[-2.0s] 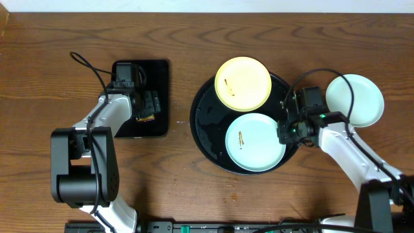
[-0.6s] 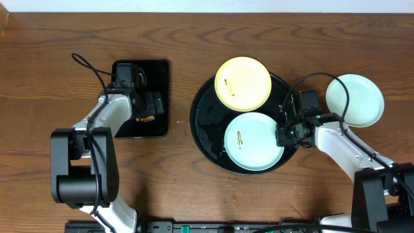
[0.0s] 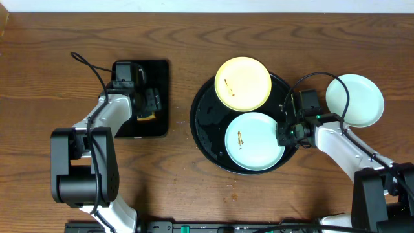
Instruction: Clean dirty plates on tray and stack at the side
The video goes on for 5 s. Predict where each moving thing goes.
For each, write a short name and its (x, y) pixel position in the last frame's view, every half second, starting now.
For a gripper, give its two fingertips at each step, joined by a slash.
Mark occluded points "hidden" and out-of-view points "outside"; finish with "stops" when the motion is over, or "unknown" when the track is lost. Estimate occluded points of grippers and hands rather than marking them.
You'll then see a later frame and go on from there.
yellow and green sponge: (146, 111) (146, 107) (146, 107) (146, 107) (144, 108) (141, 104) (142, 97) (172, 108) (217, 126) (243, 139) (244, 137)
robot's left gripper: (135, 105)/(155, 101) (133, 99)/(157, 93) (137, 96)/(153, 92) (131, 98)/(154, 94) (141, 99)/(142, 99) (132, 85)/(134, 85) (133, 85)/(135, 85) (172, 88)/(173, 88) (226, 120)/(227, 121) (248, 127)/(249, 128) (244, 126)/(245, 127)

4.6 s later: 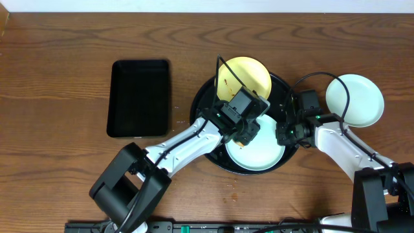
yellow and green sponge: (244, 138) (243, 137) (243, 136) (243, 137) (249, 142) (248, 140) (217, 106) (170, 98) (151, 106) stops
light blue plate: (255, 141) (255, 141) (255, 141) (255, 141) (255, 141) (255, 141) (255, 141) (255, 141) (255, 141) (255, 141) (255, 123)
robot's left gripper: (250, 125)/(251, 126) (243, 126)/(244, 127) (246, 126)/(247, 127) (247, 126)/(248, 127) (256, 138)/(257, 138) (253, 139)/(255, 140) (229, 87)/(230, 87) (162, 90)/(163, 89) (133, 102)/(154, 97) stops
robot's right gripper: (277, 136)/(285, 136) (277, 136)/(285, 136) (281, 136)/(281, 136) (281, 136)/(281, 136) (281, 136)/(281, 136) (281, 136)/(281, 136) (280, 137)/(282, 137) (279, 137)/(283, 137) (278, 137)/(285, 137) (278, 135)/(283, 135) (283, 120)/(283, 120)

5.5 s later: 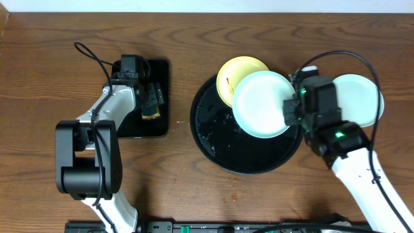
light blue plate: (264, 104) (254, 95) (249, 92) (256, 94) (304, 96) (367, 98) (361, 101) (357, 100) stops
yellow plate: (245, 83) (245, 83) (245, 83) (245, 83) (245, 83) (245, 83) (245, 83) (245, 83) (245, 83) (244, 86) (244, 93)
robot's right gripper: (294, 96)/(294, 96) (276, 95)/(276, 95) (271, 95)/(271, 95) (270, 93)/(270, 93) (377, 84)/(377, 84) (394, 98)/(402, 108) (333, 75)/(346, 80) (270, 70)/(285, 67) (269, 77)/(275, 76) (267, 79)/(272, 79) (271, 89)/(271, 89)

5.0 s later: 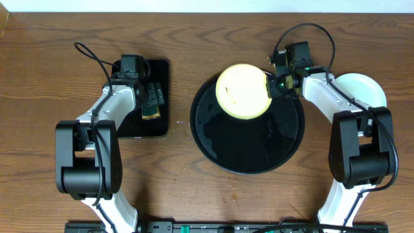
yellow and green sponge: (150, 109) (150, 109) (150, 109) (150, 109) (150, 109) (149, 111) (148, 111) (147, 110) (145, 106) (141, 103) (135, 85)
yellow plate: (244, 91) (244, 112) (244, 118) stops
robot's left gripper: (130, 103)/(155, 97) (130, 103)/(155, 97) (130, 103)/(155, 97) (130, 103)/(155, 97) (130, 103)/(155, 97) (132, 103)/(154, 98) (136, 111)/(152, 107) (135, 104)/(152, 100) (137, 100)/(149, 97) (135, 90)/(137, 89) (127, 72)/(128, 72)
robot's right gripper: (271, 87)/(271, 87) (271, 115)/(271, 115) (270, 110)/(275, 110) (265, 113)/(271, 113) (269, 115)/(269, 115) stops

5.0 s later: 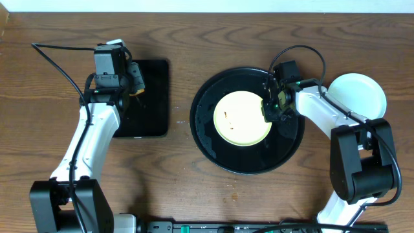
yellow and green sponge: (135, 85) (158, 86) (181, 87) (201, 94) (218, 108) (226, 116) (228, 119) (234, 125) (221, 92) (208, 60) (144, 97)
robot's left gripper: (127, 72)/(128, 72) (128, 73)/(130, 73) (150, 69)/(151, 68) (222, 94)/(224, 94) (229, 102)/(230, 103) (228, 104)/(229, 104) (232, 111)/(233, 112) (238, 118)/(239, 119) (252, 128)/(253, 128) (206, 51)/(208, 51) (133, 90)/(135, 89)

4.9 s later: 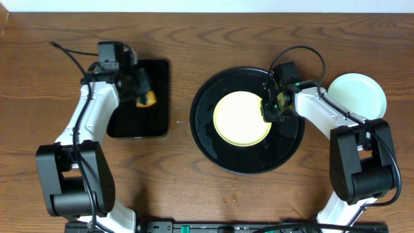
yellow and green sponge: (145, 96) (142, 101) (139, 106) stops
yellow plate: (243, 118) (243, 118) (243, 118) (246, 111) (250, 94) (249, 82) (252, 76) (287, 71) (369, 75) (353, 93) (356, 100)
robot's left gripper: (141, 87)/(142, 87) (131, 95)/(136, 93) (122, 99)/(145, 91) stops
robot's right gripper: (266, 115)/(269, 115) (263, 116)/(270, 115) (263, 113)/(270, 113) (266, 108)/(266, 108) (277, 75)/(277, 75) (277, 74)/(277, 74) (280, 72)/(280, 72) (302, 70)/(302, 70) (401, 89)/(401, 89) (385, 97)/(390, 101) (334, 73)/(360, 83)

